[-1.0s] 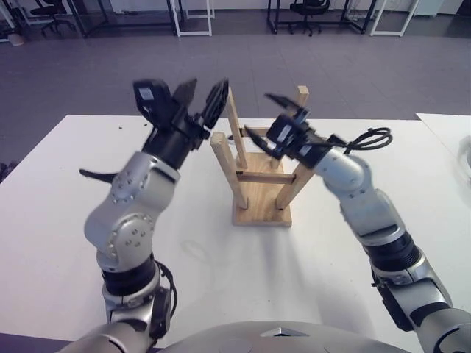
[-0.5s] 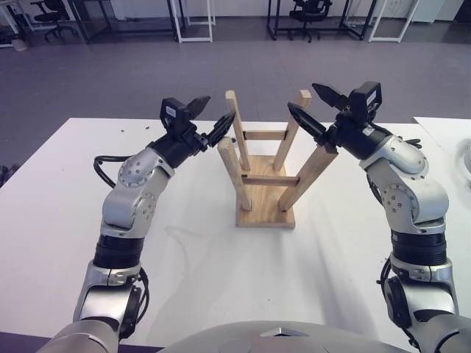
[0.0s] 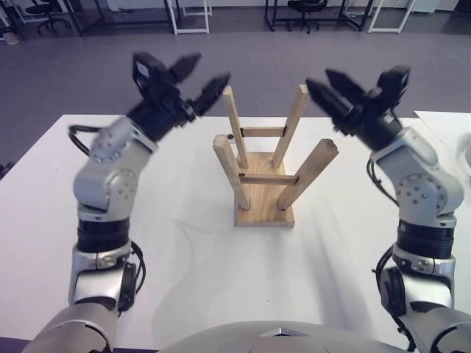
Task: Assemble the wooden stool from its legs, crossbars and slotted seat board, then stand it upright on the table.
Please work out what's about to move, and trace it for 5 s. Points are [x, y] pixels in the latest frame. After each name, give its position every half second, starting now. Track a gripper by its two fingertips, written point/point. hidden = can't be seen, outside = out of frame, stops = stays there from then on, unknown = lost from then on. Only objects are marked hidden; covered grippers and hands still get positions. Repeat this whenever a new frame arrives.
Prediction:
wooden stool: [266, 165] [265, 166] [252, 196] [253, 192] [249, 189] [251, 181] [250, 187] [249, 192] [252, 196] [261, 147] [252, 183]
left gripper: [200, 54]/[229, 74] [165, 66]/[191, 74] [163, 218]/[174, 241] [185, 197]/[199, 213] [177, 213]/[196, 230] [172, 207]/[194, 223] [170, 193]/[188, 215] [185, 207]/[197, 235] [202, 215]/[210, 232] [181, 149]/[186, 140] [177, 164]/[180, 152]
right gripper: [326, 70]/[306, 79] [341, 80]/[326, 82] [279, 228]/[273, 252] [309, 193]/[296, 210] [315, 213]/[299, 229] [324, 209]/[309, 223] [323, 200]/[308, 221] [312, 207]/[294, 236] [303, 215]/[294, 230] [341, 143]/[337, 135] [331, 179]/[331, 169]

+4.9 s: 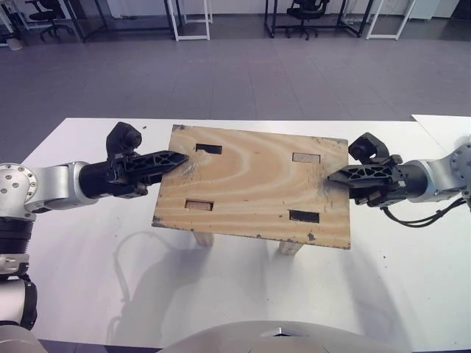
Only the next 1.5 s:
wooden stool: [252, 188] [250, 164] stops
left gripper: [184, 168]/[188, 157] [148, 148]/[146, 133] [86, 179]/[117, 176] [95, 155]/[127, 155]
right gripper: [331, 185]/[327, 177] [331, 154]/[346, 135] [346, 162]/[313, 164] [348, 159]/[316, 163]

